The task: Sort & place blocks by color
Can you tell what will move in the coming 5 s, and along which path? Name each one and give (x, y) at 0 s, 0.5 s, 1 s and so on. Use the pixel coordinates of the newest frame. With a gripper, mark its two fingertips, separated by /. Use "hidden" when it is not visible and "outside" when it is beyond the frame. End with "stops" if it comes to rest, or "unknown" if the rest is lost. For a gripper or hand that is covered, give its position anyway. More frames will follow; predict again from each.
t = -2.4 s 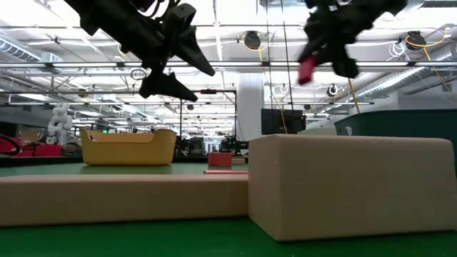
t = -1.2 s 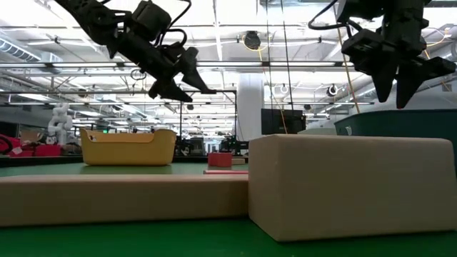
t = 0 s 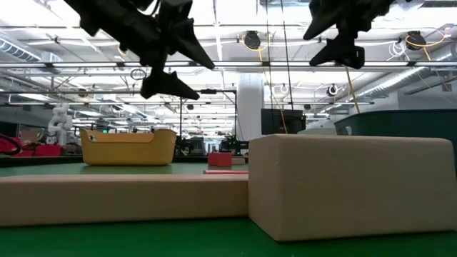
blue block: hidden hidden hidden hidden hidden hidden hidden (259, 106) (296, 97) hidden hidden
robot's left gripper: (200, 98)/(214, 67) (188, 88)/(207, 47) (175, 79)/(195, 26) (173, 78)/(192, 23) (175, 80)/(193, 28) (174, 84)/(192, 34) (173, 84)/(192, 35) (185, 90)/(202, 49) (187, 105)/(200, 77) (193, 101)/(202, 83) (192, 86)/(205, 76)
robot's right gripper: (304, 36)/(310, 60) (311, 44)/(299, 63) (286, 107)/(265, 100) (276, 148)/(254, 136) (278, 162)/(255, 150) (265, 168)/(249, 159) (261, 168)/(256, 166) (255, 120)/(254, 122) (284, 92)/(287, 93) (324, 99)/(329, 100) (343, 126)/(349, 127)

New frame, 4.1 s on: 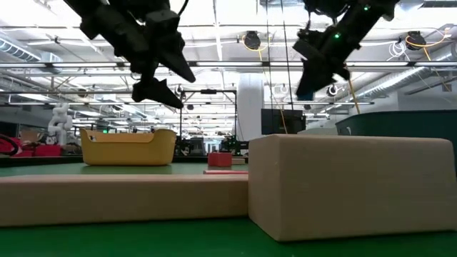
robot's left gripper: (184, 107)/(194, 82) (195, 99)/(205, 83) (188, 85)/(202, 77) (183, 88)/(197, 79) (194, 86)/(200, 60) (110, 91)/(111, 52) outside outside outside outside outside
robot's right gripper: (296, 95)/(300, 96) (326, 101)/(331, 102) (341, 129)/(348, 130) (331, 131)/(345, 136) (305, 91)/(316, 103) (287, 58)/(295, 75) (289, 48)/(295, 67) (291, 44)/(296, 63) stops

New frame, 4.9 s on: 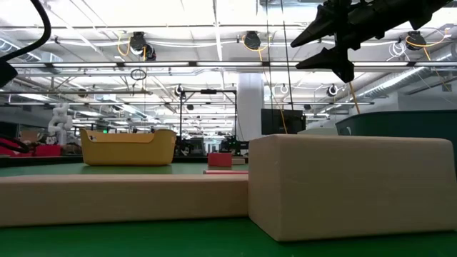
robot's left gripper: outside outside outside outside (209, 46)/(216, 26) outside outside outside (241, 6)/outside outside outside
robot's right gripper: (291, 44)/(296, 63) (292, 46)/(296, 65) (292, 46)/(296, 65) (288, 36)/(293, 57) (289, 9)/(286, 33) outside outside outside outside outside outside

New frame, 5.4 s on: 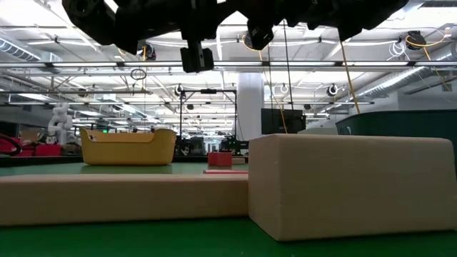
red block: hidden (253, 2) (264, 3) (306, 19) hidden hidden hidden hidden hidden hidden hidden
robot's left gripper: (248, 4)/outside (250, 10)/outside (251, 5)/outside (251, 13)/outside (251, 12)/outside (252, 1)/outside outside (135, 25)/outside outside (21, 87)/outside (116, 112)/(64, 89)
robot's right gripper: outside outside outside outside/(273, 4) (347, 66)/(346, 72) (394, 116)/(396, 124) (382, 92)/(383, 111) (364, 21)/(357, 57) outside/(359, 37) (353, 1)/(353, 40) (353, 2)/(353, 40)

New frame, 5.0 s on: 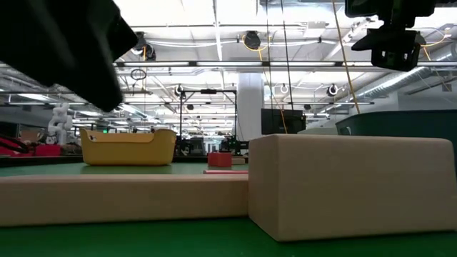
long flat wooden plank: (129, 199) (129, 199) (129, 199) (129, 199) (137, 196) (177, 194) (225, 156) (274, 74) (313, 14) (318, 3) hidden
thick wooden block: (352, 186) (352, 186) (352, 186) (352, 186) (352, 186) (361, 193) (366, 192) stops
robot's left gripper: (116, 112)/(64, 89) (123, 139)/(90, 111) (148, 149)/(117, 106) (144, 176)/(101, 172) (97, 200)/(13, 221) (116, 214)/(83, 228) (156, 191)/(151, 190) (228, 97)/(241, 79) (286, 27)/(299, 9) (293, 20)/(307, 2) (297, 10)/outside
robot's right gripper: (353, 2)/(353, 40) (357, 4)/(355, 42) (362, 2)/(358, 41) (364, 4)/(359, 43) (365, 4)/(358, 43) (364, 4)/(358, 43) (364, 4)/(358, 43) (356, 3)/(364, 41) outside/(345, 8) outside outside

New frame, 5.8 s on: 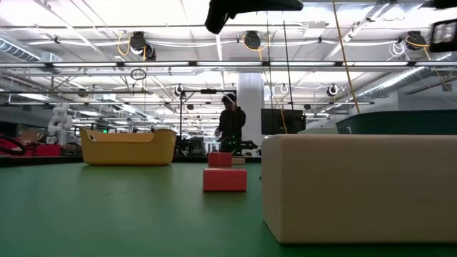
robot's left gripper: (304, 2)/outside (302, 14)/outside (294, 30)/outside (263, 79)/(276, 67) (273, 115)/(285, 114) (276, 142)/(280, 149) (278, 164)/(280, 177) (279, 172)/(280, 179) (285, 136)/(288, 137) (309, 24)/(315, 8) (308, 15)/(315, 3)
robot's right gripper: outside outside outside outside outside outside outside outside outside outside outside/(330, 11)

